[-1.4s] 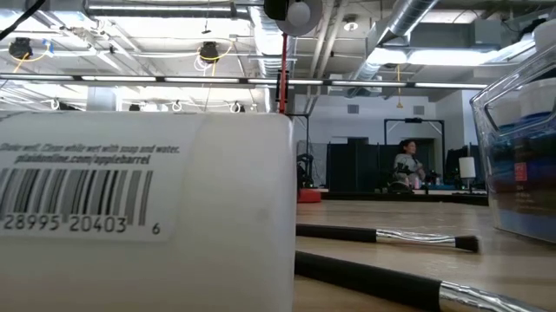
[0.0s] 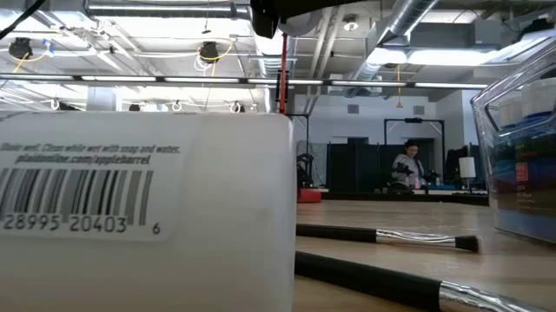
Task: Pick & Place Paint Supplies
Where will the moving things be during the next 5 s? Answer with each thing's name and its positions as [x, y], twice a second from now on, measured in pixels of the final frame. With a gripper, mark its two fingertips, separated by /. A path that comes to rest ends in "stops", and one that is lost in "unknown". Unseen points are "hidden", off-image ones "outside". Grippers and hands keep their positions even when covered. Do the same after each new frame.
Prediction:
white paint bottle: [130, 217] [130, 217] [130, 217] [130, 217] [130, 217] [130, 217] [130, 217] [149, 211] [178, 204] [162, 206] [161, 207]
black paintbrush: [387, 284] [387, 284] [387, 284] [387, 284] [387, 284] [387, 284] [387, 284] [387, 284] [393, 285] [401, 286] [401, 286]
robot's left gripper: outside [386, 1]/outside outside [342, 99]/[364, 75] [322, 158]/[329, 149] [212, 46]/[202, 1] [60, 118]/[28, 89] [80, 191]/[49, 176] [139, 170]/[126, 156] outside [40, 33]/outside

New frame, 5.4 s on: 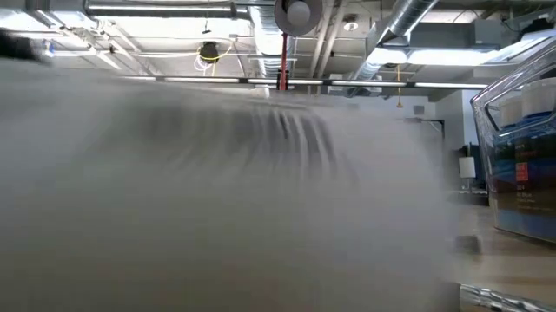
white paint bottle: [204, 202] [265, 204] [213, 13] [253, 27] [292, 7] [303, 2] hidden hidden hidden hidden hidden
robot's left gripper: outside outside [142, 95]/[72, 27] [216, 88]/[199, 40] [256, 52]/outside [272, 30]/outside [254, 2]/outside outside outside outside outside
robot's right gripper: outside outside outside outside outside/[376, 4] outside/[365, 6] outside outside outside outside outside

